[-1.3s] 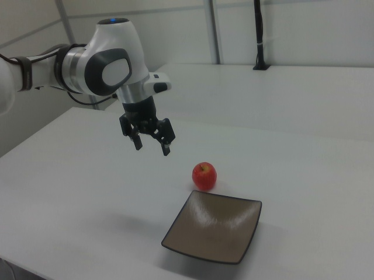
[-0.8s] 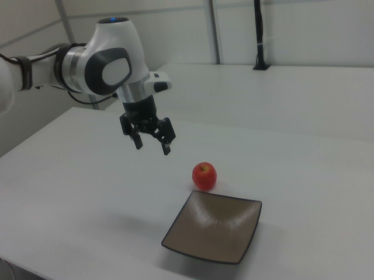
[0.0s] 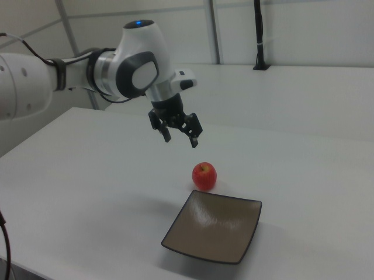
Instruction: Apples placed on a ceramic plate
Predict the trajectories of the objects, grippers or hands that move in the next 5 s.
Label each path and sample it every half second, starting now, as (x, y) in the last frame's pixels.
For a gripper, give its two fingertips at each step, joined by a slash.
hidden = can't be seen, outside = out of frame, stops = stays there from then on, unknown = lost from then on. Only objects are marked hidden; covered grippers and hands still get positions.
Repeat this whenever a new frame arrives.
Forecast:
red apple: (205, 176) (205, 176) (205, 176) (205, 176) (206, 176) (207, 180) (207, 190) (206, 201) (207, 208) (208, 213) (209, 218)
gripper: (195, 146)/(170, 141) (208, 152)/(185, 146) (217, 166)/(194, 163) (215, 174)/(192, 170) (216, 175)/(200, 172) (218, 162)/(203, 159) (211, 151)/(195, 150) (211, 188)/(192, 187) (221, 204)/(194, 203) (224, 197)/(195, 197) (213, 178)/(188, 173)

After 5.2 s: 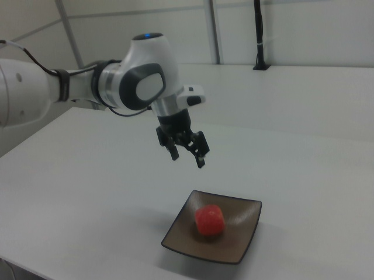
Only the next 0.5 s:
red apple: (210, 220) (217, 223)
gripper: (202, 167)/(178, 160) (169, 144)/(145, 138)

